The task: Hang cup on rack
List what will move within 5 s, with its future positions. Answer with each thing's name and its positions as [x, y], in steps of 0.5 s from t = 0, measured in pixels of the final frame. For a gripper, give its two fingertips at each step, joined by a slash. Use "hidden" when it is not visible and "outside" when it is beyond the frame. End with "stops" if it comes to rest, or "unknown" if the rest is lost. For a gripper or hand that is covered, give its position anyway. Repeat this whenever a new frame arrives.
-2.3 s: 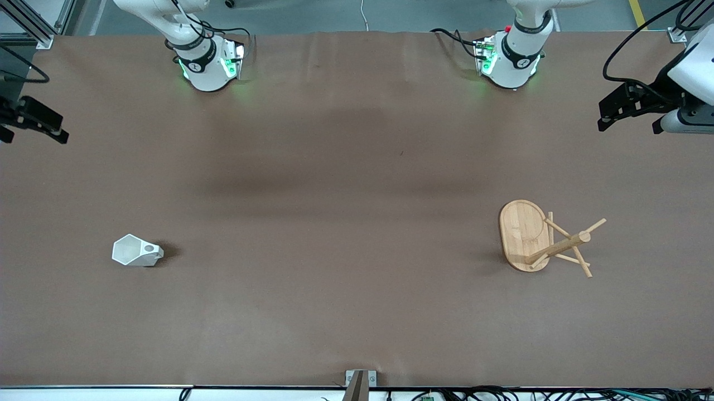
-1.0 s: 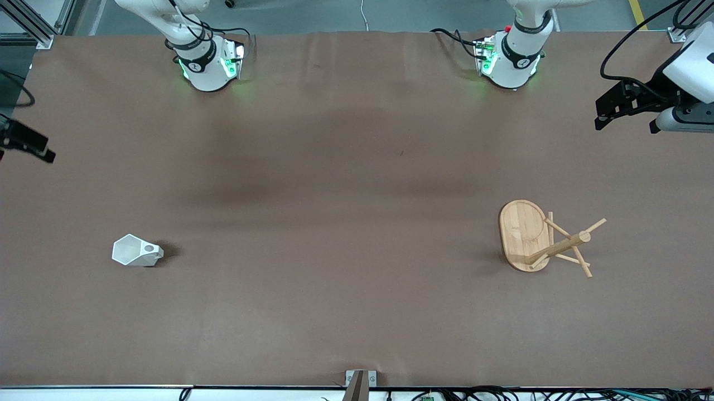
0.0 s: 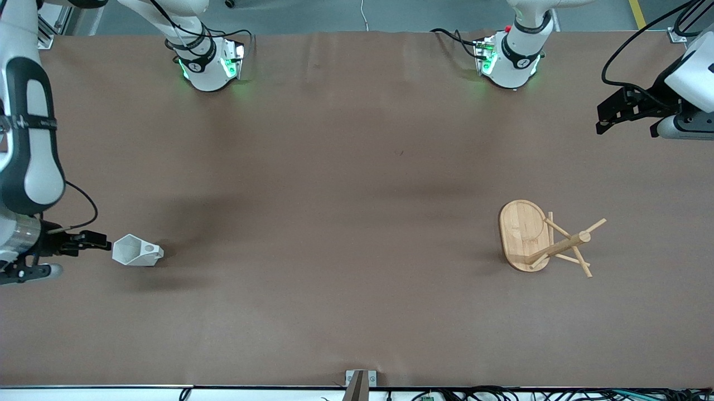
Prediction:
white faceted cup: [137, 251] [137, 251] [140, 250] [147, 237] [189, 197] [236, 154] [270, 125] [295, 102] [308, 94] [315, 92] [326, 103]
robot's left gripper: [600, 131]/[649, 133] [600, 130]/[649, 132] [599, 129]/[648, 133] [595, 129]/[645, 133] [561, 123]/[605, 136] [437, 90]/[473, 121] [358, 59]/[383, 94] [330, 58]/[351, 93] [325, 65]/[344, 100] [323, 77]/[341, 110] [326, 88]/[341, 114]
robot's right gripper: [77, 252]/[107, 246] [106, 251]/[132, 245] [121, 251]/[129, 249] [126, 245]/[127, 245] [173, 203]/[175, 202] [225, 162]/[225, 161] [270, 133]/[270, 132] [289, 116]/[289, 114] [304, 107]/[304, 106] [313, 105]/[314, 104] [310, 112]/[313, 102]

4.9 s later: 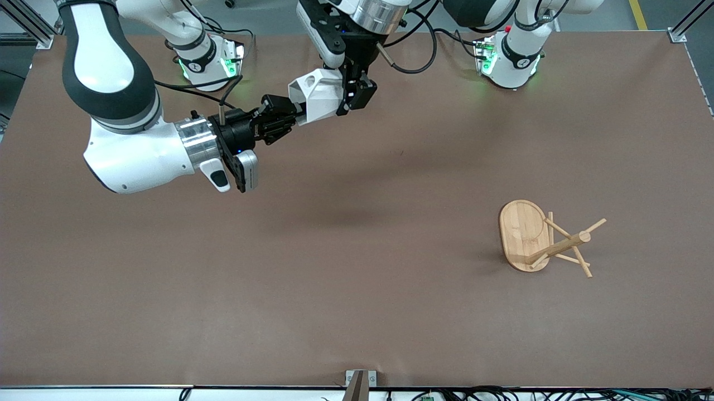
white faceted cup: [317, 95] [348, 122] [380, 150] [423, 178] [479, 197] [499, 200] [504, 213] [509, 226] [515, 229] [525, 231] [532, 232]
robot's left gripper: [325, 86]/[340, 112] [335, 99]/[350, 125] [374, 129]/[396, 151] [408, 161]/[439, 166] [466, 185]/[495, 181] [483, 182]/[512, 184] [505, 193]/[533, 201] [498, 207]/[524, 217] [506, 210]/[532, 220] [518, 212]/[544, 222] [520, 212]/[546, 223]
robot's right gripper: [313, 108]/[314, 104] [279, 130]/[288, 106] [185, 153]/[210, 130] [106, 169]/[144, 154] [38, 168]/[86, 159] [6, 162]/[58, 156] [10, 146]/[61, 145] [11, 131]/[60, 131] [6, 130]/[56, 131] stops

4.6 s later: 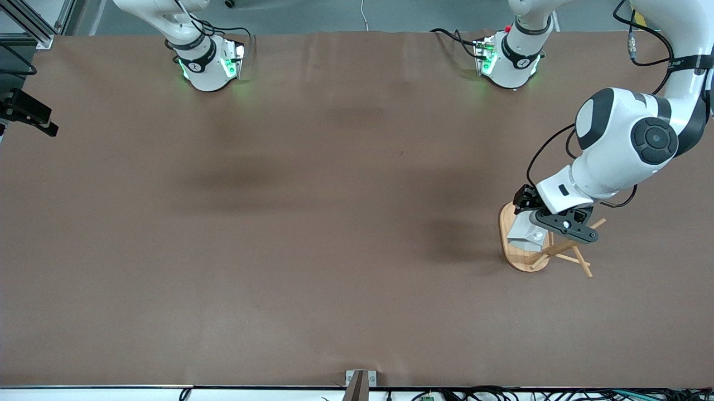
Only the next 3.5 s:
white faceted cup: [528, 232] [534, 233] [541, 234] [542, 237] [543, 240] stops
robot's left gripper: [518, 212]/[545, 222] [524, 213]/[550, 224] [532, 214]/[557, 226] [533, 214]/[565, 229] [536, 218]/[570, 233] [531, 213]/[567, 225] [546, 198]/[588, 206] [568, 176]/[616, 180]

